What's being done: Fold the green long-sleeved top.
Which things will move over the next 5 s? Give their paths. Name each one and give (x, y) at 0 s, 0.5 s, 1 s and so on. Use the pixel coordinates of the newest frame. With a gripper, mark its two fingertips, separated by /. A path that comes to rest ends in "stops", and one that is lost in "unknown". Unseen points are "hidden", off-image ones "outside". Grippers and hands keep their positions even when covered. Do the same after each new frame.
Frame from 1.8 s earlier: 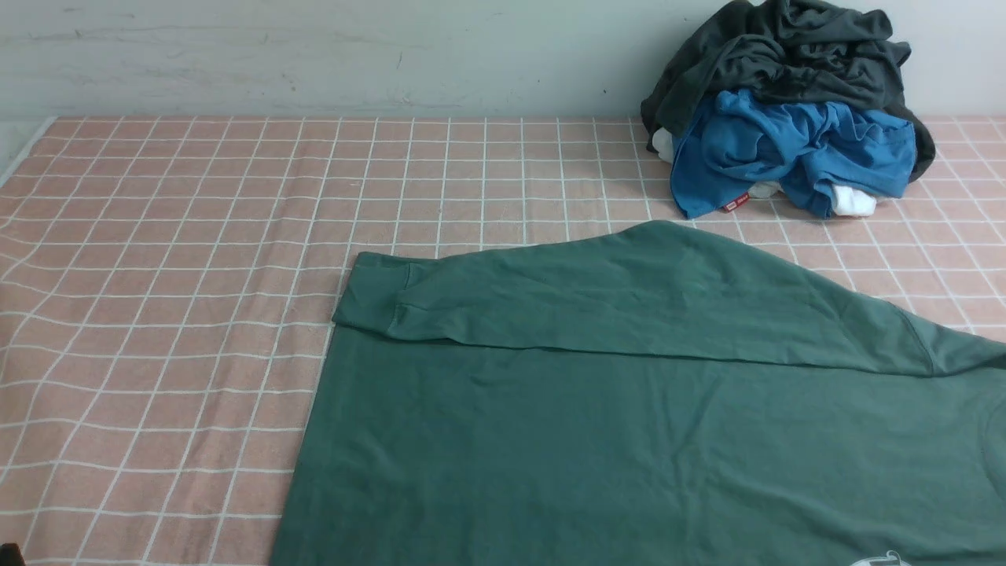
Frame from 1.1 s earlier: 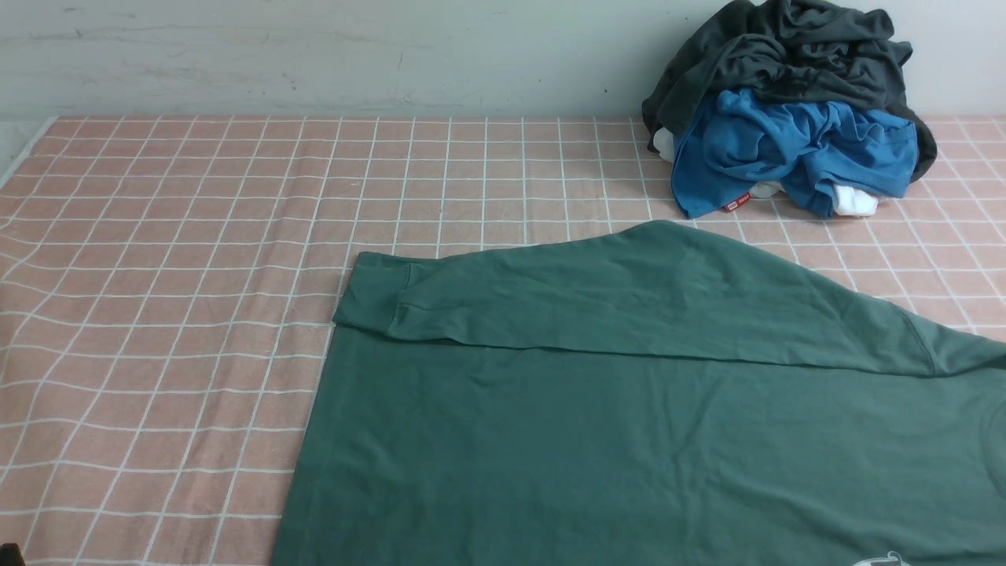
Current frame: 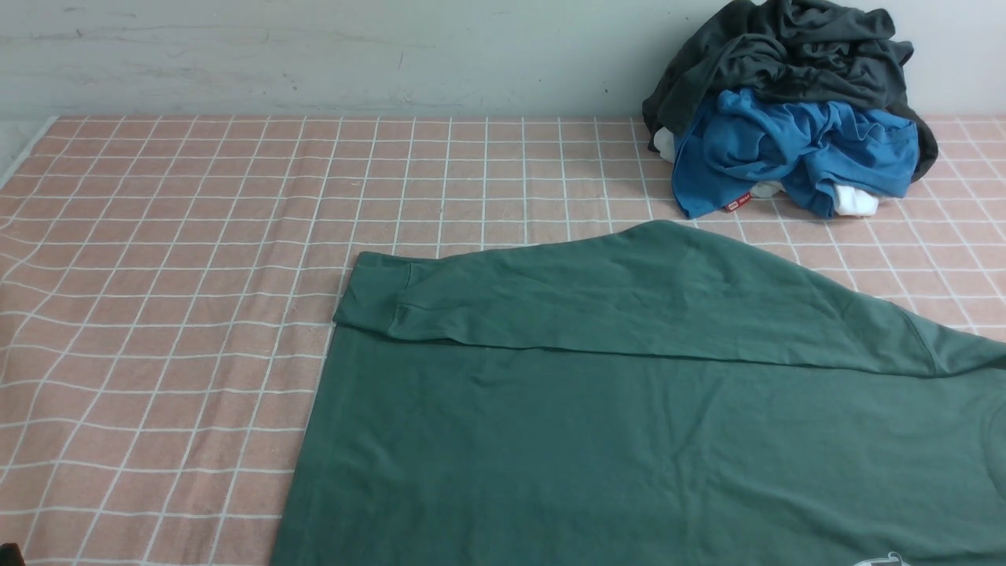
robot's left gripper: (13, 564)/(13, 564) (3, 564)/(3, 564) (53, 535)/(53, 534) (49, 504)/(49, 504) (94, 462)/(96, 462) outside outside outside (395, 358)/(397, 361) (395, 341)/(401, 347) (348, 259)/(391, 283)
robot's right gripper: outside outside outside outside outside outside outside outside outside outside (949, 428)/(987, 418)

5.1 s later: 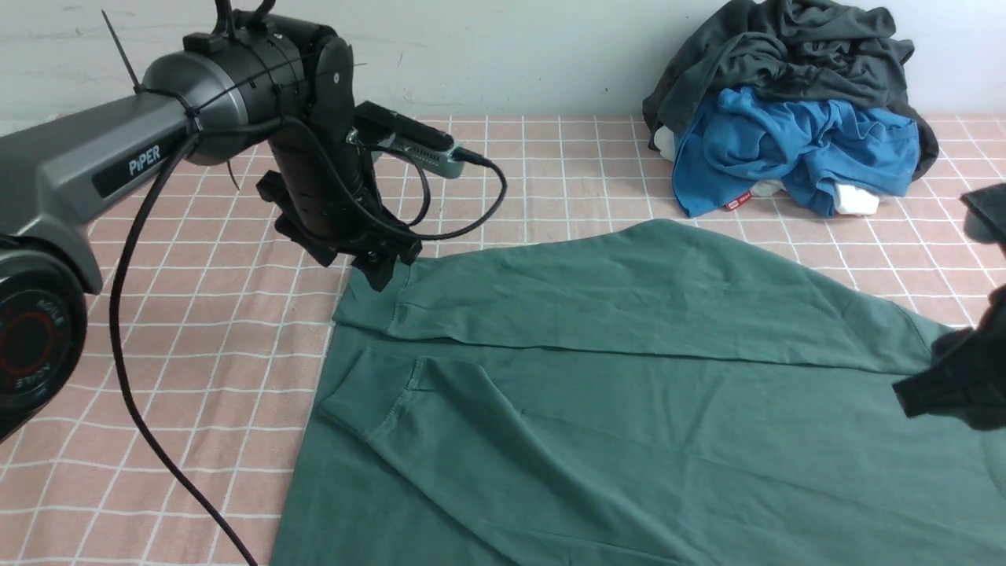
robot's left gripper: (334, 259)/(378, 281) (336, 307)/(374, 318) (353, 308)/(361, 310) (352, 279)/(358, 281) (325, 406)/(332, 407) (292, 542)/(311, 544) outside outside outside outside outside
robot's right gripper: (932, 395)/(969, 385) (898, 387)/(932, 376) (898, 387)/(932, 377) (898, 390)/(933, 379) (946, 354)/(985, 344) (892, 421)/(926, 406) (881, 562)/(910, 537) (916, 562)/(945, 535) (919, 560)/(948, 533) (931, 551)/(960, 523) (932, 550)/(961, 522)

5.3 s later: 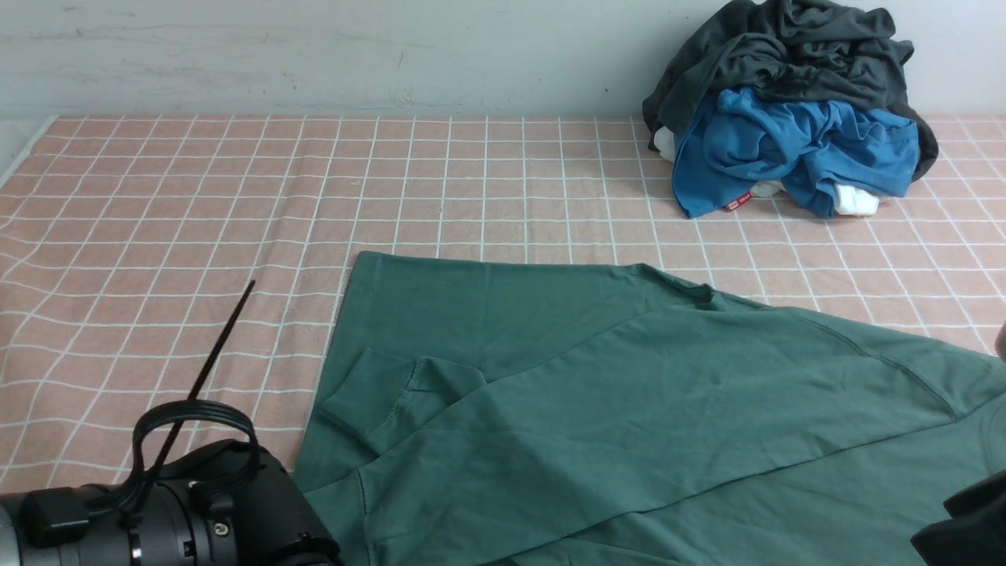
green long-sleeved top: (643, 428) (643, 428) (643, 428) (643, 428) (635, 431) (623, 435) (623, 435) (620, 431) (608, 410) (623, 379) (647, 354)
robot's left gripper: outside outside outside outside outside outside outside outside (238, 469)/(238, 471) (316, 226)/(316, 226) (334, 237)/(345, 248)
robot's right gripper: (933, 550)/(961, 521) (933, 550)/(962, 521) (933, 550)/(962, 521) (933, 550)/(962, 521) outside/(959, 529) outside outside outside (962, 444)/(963, 440) (901, 279)/(903, 276) (862, 280)/(870, 272)

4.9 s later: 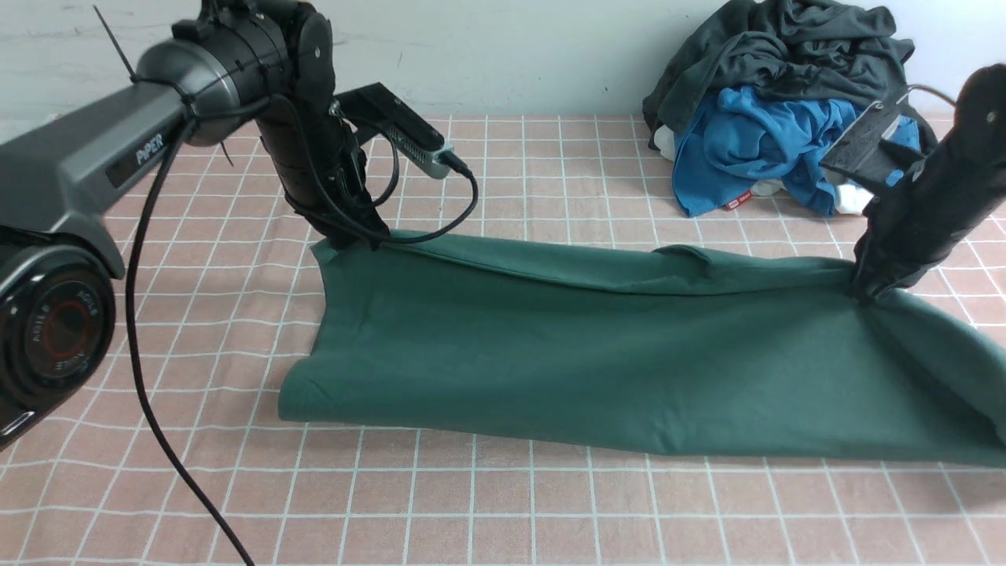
green long-sleeved top: (648, 352) (644, 360) (643, 355) (641, 351) (641, 351) (641, 352) (641, 352) (645, 351) (658, 345) (677, 335) (594, 336)
robot's left gripper: (340, 234)/(344, 239) (292, 220)/(328, 239) (363, 248)/(364, 248) (326, 406)/(326, 406) (274, 490)/(274, 490) (325, 385)/(325, 385) (342, 367)/(342, 367) (364, 309)/(364, 309) (436, 263)/(436, 263) (429, 255)/(429, 255) (316, 121)/(316, 121)
robot's right gripper: (864, 285)/(867, 282) (889, 237)/(922, 224) (688, 320)/(698, 314) (722, 213)/(732, 212) (888, 202)/(902, 198) outside outside outside outside outside (745, 97)/(750, 94)

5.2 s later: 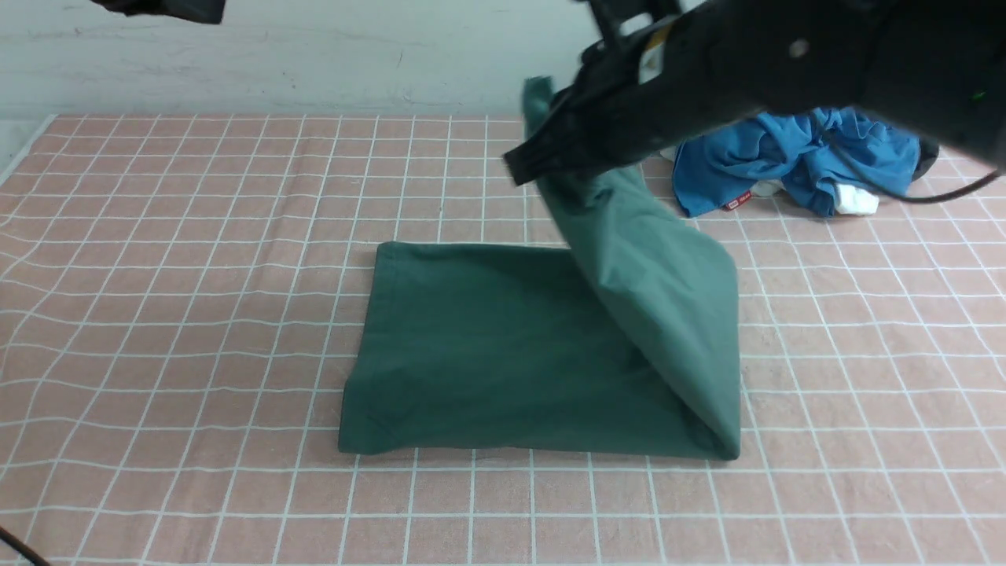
green long-sleeved top: (555, 336) (536, 352) stops
robot's left gripper: (210, 3)/(210, 3) (188, 21)/(188, 21) (198, 28)/(198, 28) outside outside outside outside stops
robot's right gripper: (532, 156)/(536, 154) (381, 267)/(414, 252) (440, 326)/(477, 304) (450, 301)/(485, 269) (577, 150)/(626, 112) (833, 155)/(879, 117) (967, 179)/(967, 179) (966, 183)/(966, 183) (995, 398)/(995, 398) outside outside

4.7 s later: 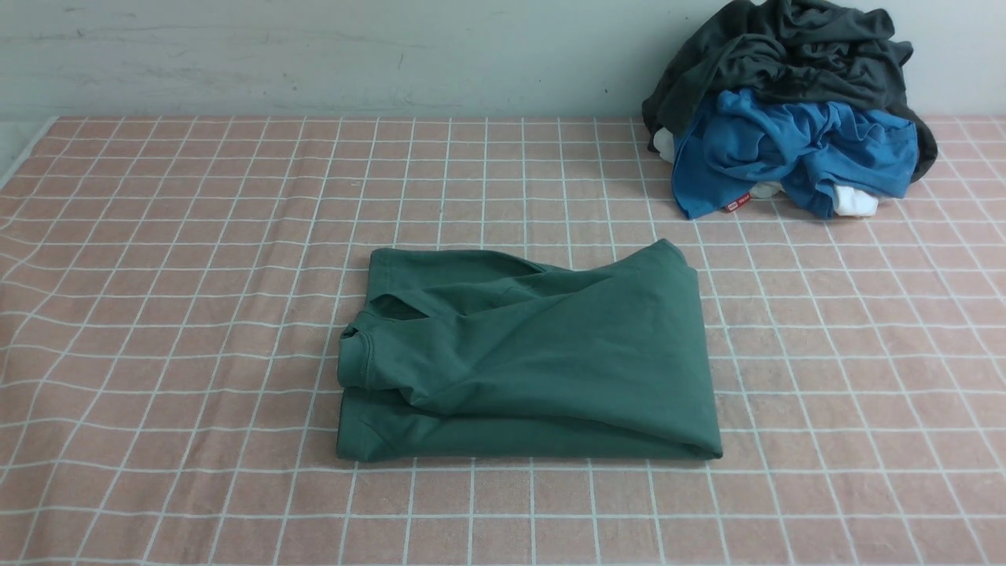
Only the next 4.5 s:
robot's left gripper: outside outside outside outside (11, 551)/(11, 551) (30, 561)/(30, 561) stops

